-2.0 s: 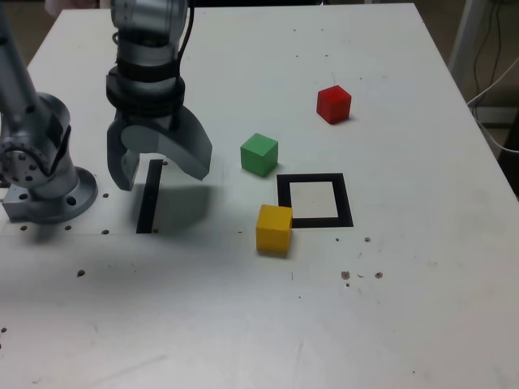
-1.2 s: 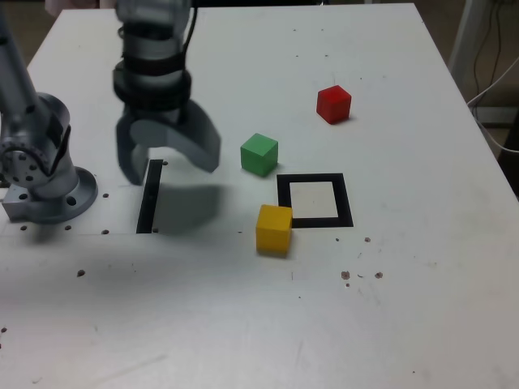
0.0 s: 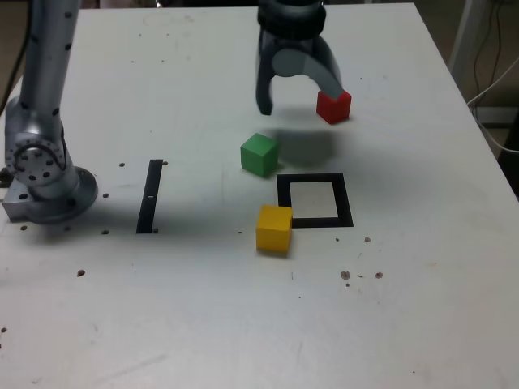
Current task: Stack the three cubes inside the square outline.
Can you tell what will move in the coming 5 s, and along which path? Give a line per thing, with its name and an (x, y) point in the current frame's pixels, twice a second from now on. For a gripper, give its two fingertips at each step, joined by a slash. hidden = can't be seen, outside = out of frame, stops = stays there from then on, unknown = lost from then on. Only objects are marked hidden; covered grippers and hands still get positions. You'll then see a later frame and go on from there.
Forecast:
red cube: (334, 105) (334, 105) (334, 105) (334, 105) (334, 105) (334, 105) (334, 105) (330, 105) (327, 100) (326, 122) (314, 147)
gripper: (334, 112)/(272, 105) (363, 108)/(304, 100) (351, 110)/(293, 93) (348, 104)/(301, 71) (353, 110)/(308, 76) (358, 126)/(319, 95) (338, 118)/(322, 106) (338, 117)/(322, 106) (337, 112)/(319, 102) (338, 135)/(316, 127) (325, 158)/(301, 155)

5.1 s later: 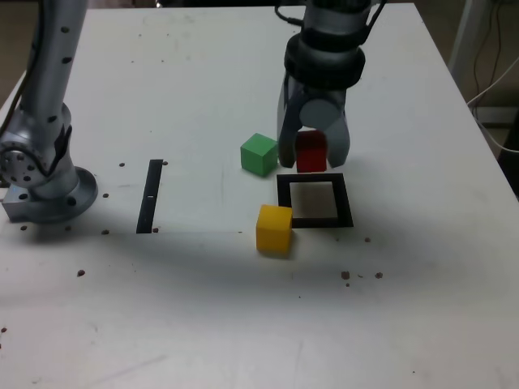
red cube: (311, 152) (307, 180) (311, 192) stops
yellow cube: (274, 229) (274, 229) (274, 229) (274, 229) (274, 229) (274, 229) (274, 229) (272, 229) (267, 229) (260, 230) (261, 192)
gripper: (323, 162)/(298, 159) (317, 191)/(293, 187) (340, 206)/(297, 199) (357, 206)/(290, 194) (336, 170)/(264, 159) (318, 212)/(241, 195) (310, 235)/(236, 217) (296, 254)/(239, 238) (263, 249)/(241, 242) (262, 249)/(243, 243) (263, 213)/(243, 209)

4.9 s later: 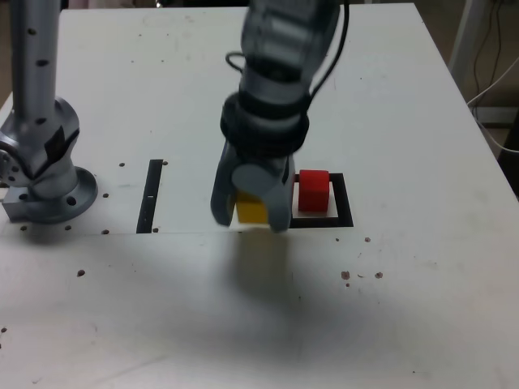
yellow cube: (254, 201) (291, 158) (312, 162) (315, 169) stops
green cube: hidden (259, 155) (259, 155) (259, 155) (259, 155) (259, 155) (259, 155) (259, 155) (259, 155) (259, 153) (259, 143)
gripper: (259, 221)/(239, 216) (293, 176)/(273, 172) (317, 180)/(297, 176) (361, 194)/(294, 179) (359, 195)/(288, 178) (348, 157)/(274, 144) (289, 138)/(221, 126) (280, 164)/(218, 137) (278, 179)/(223, 144) (262, 179)/(232, 160) (249, 170)/(235, 162)

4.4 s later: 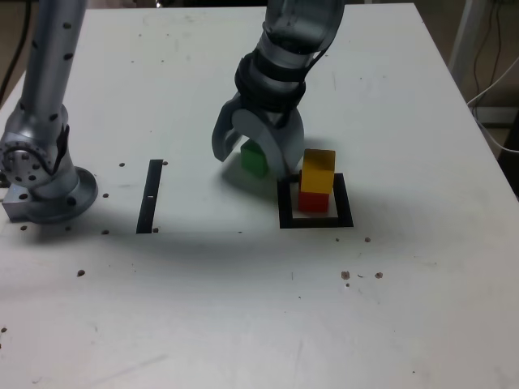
green cube: (259, 155) (259, 145) (258, 135) (257, 125) (280, 130) (302, 135) (312, 144) (321, 146) stops
gripper: (274, 183)/(233, 156) (249, 170)/(234, 162) (250, 169)/(235, 161) (261, 142)/(244, 135) (297, 119)/(278, 114) (310, 154)/(290, 147) (349, 170)/(302, 155) (371, 177)/(296, 152) (362, 148)/(285, 127) (275, 125)/(200, 108) (216, 150)/(143, 131)

